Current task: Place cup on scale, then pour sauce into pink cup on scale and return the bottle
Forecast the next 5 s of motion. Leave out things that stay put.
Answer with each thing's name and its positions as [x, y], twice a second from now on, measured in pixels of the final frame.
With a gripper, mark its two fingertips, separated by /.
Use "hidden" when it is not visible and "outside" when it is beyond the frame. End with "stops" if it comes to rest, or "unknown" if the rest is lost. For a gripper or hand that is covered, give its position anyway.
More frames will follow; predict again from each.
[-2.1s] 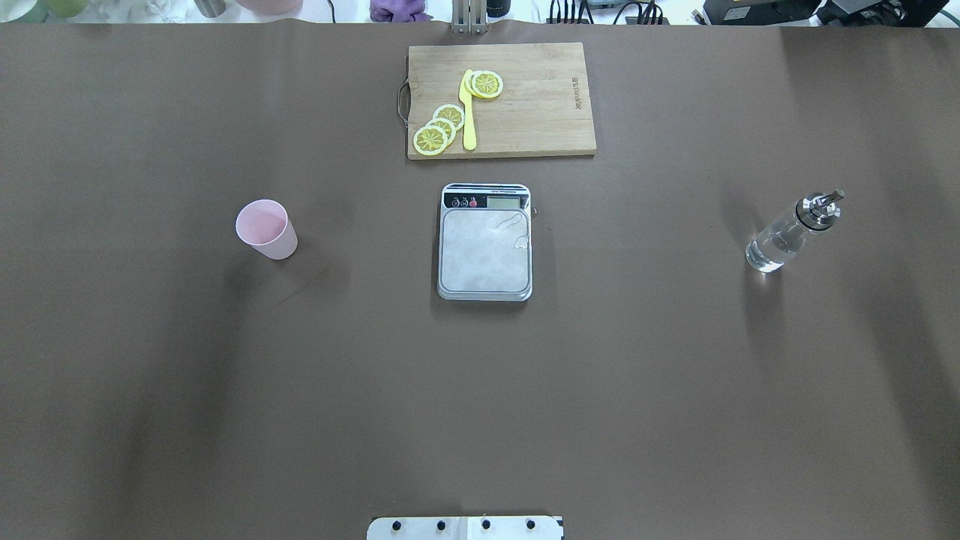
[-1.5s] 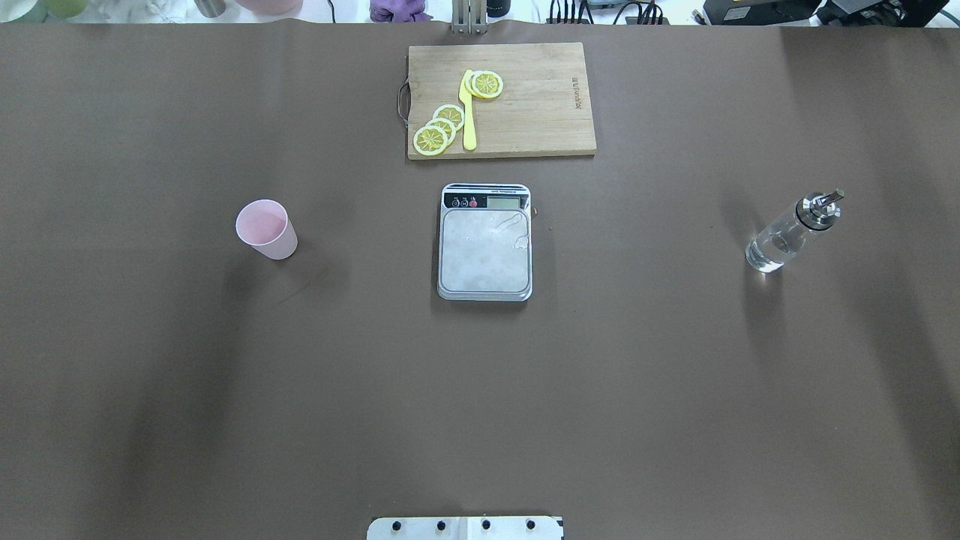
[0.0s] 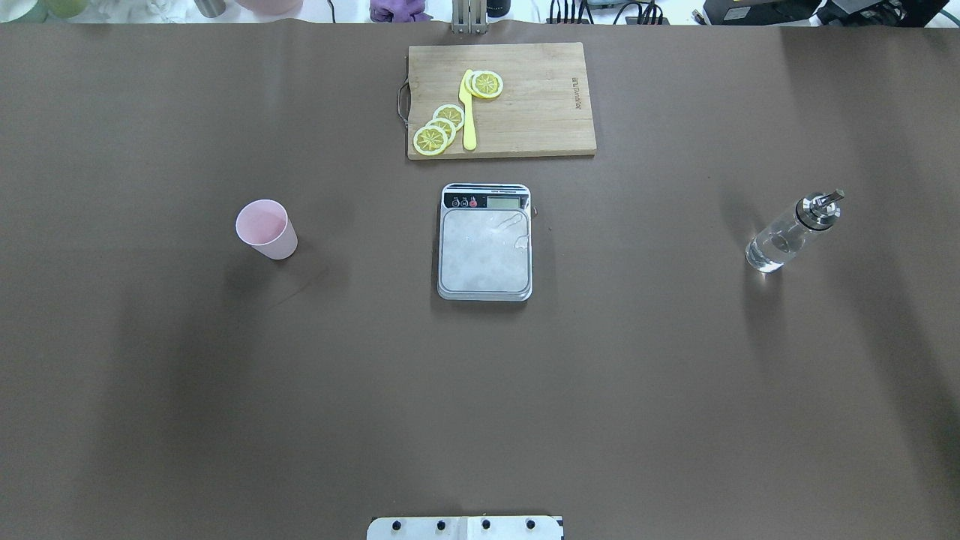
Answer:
pink plastic cup: [267, 229] [267, 229] [267, 229] [267, 229] [267, 229] [267, 229] [269, 228] [279, 220] [320, 196] [382, 197] [431, 210]
robot's left gripper: outside outside [12, 104]/[60, 121] [143, 175]/[194, 181] [192, 210]/[240, 218] [230, 218]/[254, 222] [242, 217]/[253, 219] [255, 211]/[256, 211] [296, 184]/[297, 184] [355, 187]/[356, 186] [417, 206]/[418, 206]

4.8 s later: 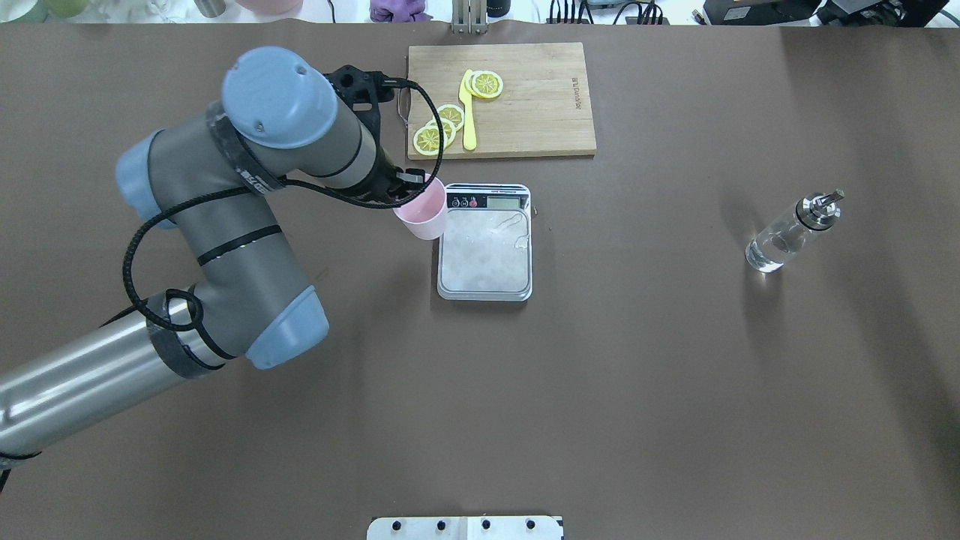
pink plastic cup: [422, 207] [446, 215] [471, 222] [489, 228] stops
robot's left gripper: [393, 198]/[394, 198] [453, 211]/[454, 211] [471, 218]/[472, 218] [468, 221]/[469, 221] [468, 220]/[470, 220] [449, 216]/[488, 219] [426, 188]/[487, 196] [330, 142]/[393, 159] [159, 82]/[218, 115] outside/[16, 93] outside

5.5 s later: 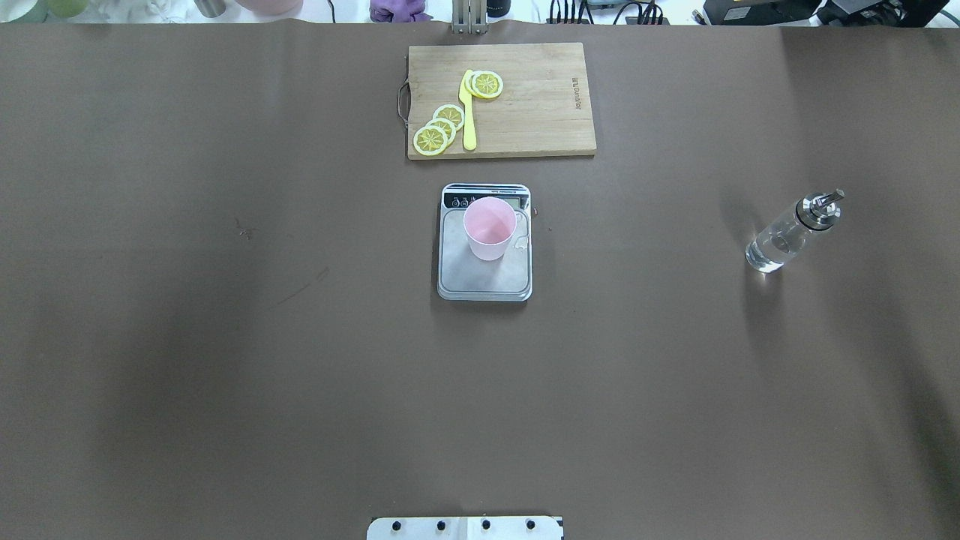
robot's right gripper: outside [947, 269]/outside [885, 266]/[905, 225] [840, 267]/[859, 226] [805, 264]/[824, 223] [782, 259]/[801, 219] [765, 260]/[784, 220] [761, 263]/[780, 223] [757, 261]/[772, 227] [747, 253]/[758, 224] [748, 249]/[760, 219]

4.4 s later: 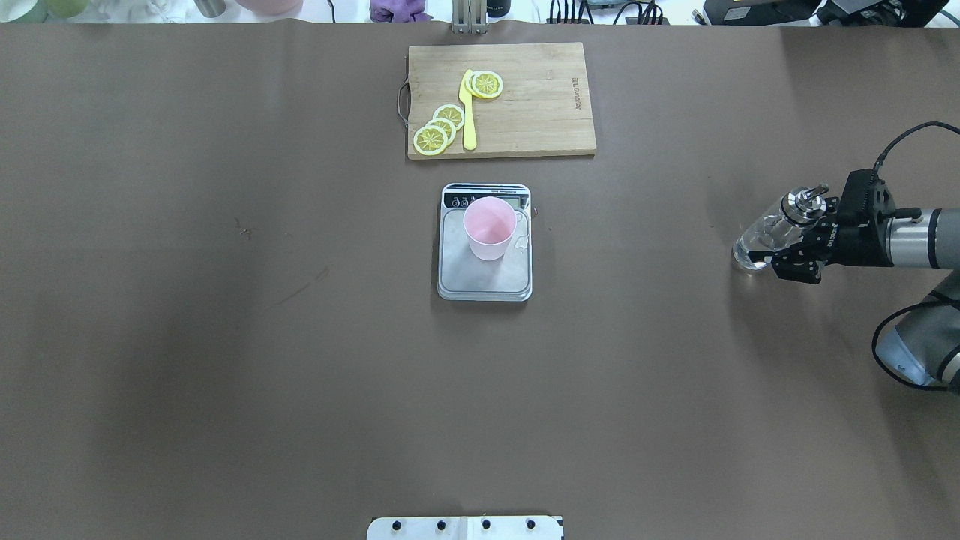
clear glass bottle with metal spout: [778, 229] [780, 223] [782, 210] [782, 185] [766, 174] [750, 164] [730, 165] hidden hidden hidden hidden
robot's right gripper: [748, 255]/[760, 226] [746, 250]/[758, 221] [754, 238]/[766, 209] [751, 215]/[766, 188] [740, 204]/[758, 178] [729, 201]/[751, 173] [718, 201]/[742, 168] [700, 211]/[723, 174] [683, 223]/[703, 185] [667, 241]/[686, 201] [646, 253]/[663, 212]

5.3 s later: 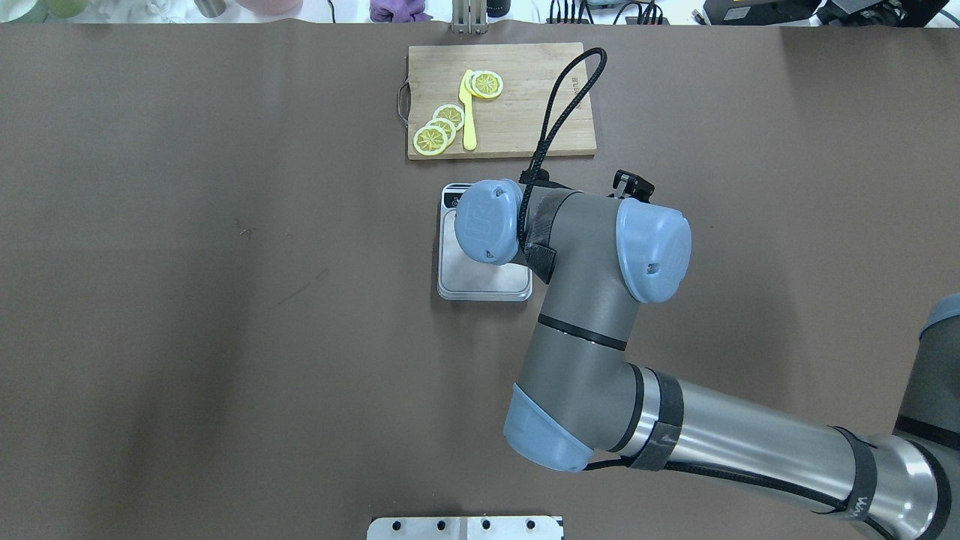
clear glass bottle with metal spout: hidden [625, 230] [618, 228] [605, 227] [606, 228] [604, 227] [601, 221] [602, 218] hidden [685, 153] [739, 148]
robot's right gripper: [635, 252]/[651, 211] [643, 255]/[657, 212] [639, 253]/[652, 209] [630, 251]/[641, 207] [634, 252]/[643, 206] [633, 251]/[643, 206] [619, 246]/[631, 202] [628, 240]/[644, 196] [645, 220]/[671, 178] [680, 188]/[707, 150] [734, 184]/[757, 149]

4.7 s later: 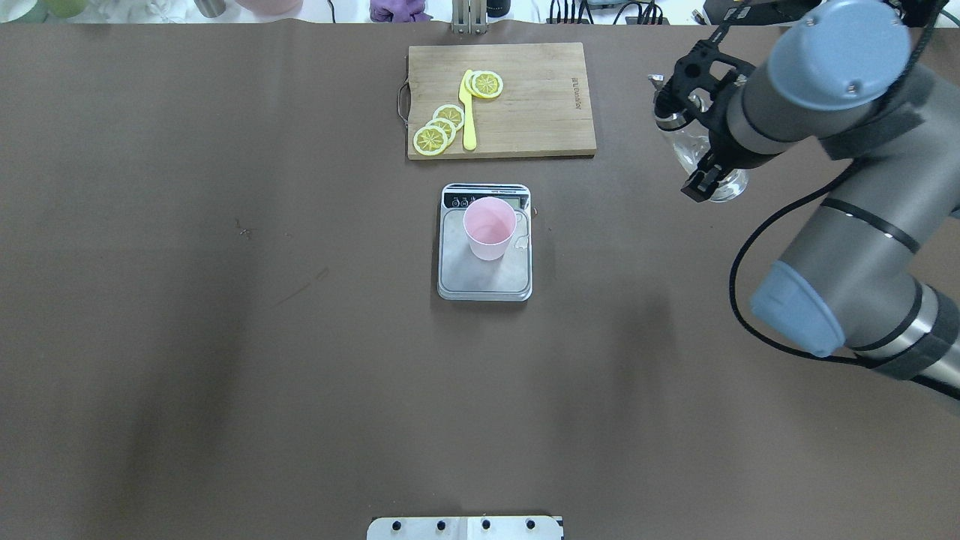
clear glass bottle with metal spout: [701, 144] [758, 149] [800, 160] [812, 181] [816, 201] [803, 216] [774, 227] [751, 235] stops
robot's right gripper: [694, 185]/[721, 149] [750, 186]/[772, 151] [773, 200]/[790, 166] [782, 215]/[796, 183] [787, 231]/[800, 201] [771, 244]/[783, 214] [739, 253]/[751, 222] [722, 260]/[734, 230] [721, 261]/[733, 231] [720, 260]/[733, 228] [724, 265]/[741, 222]

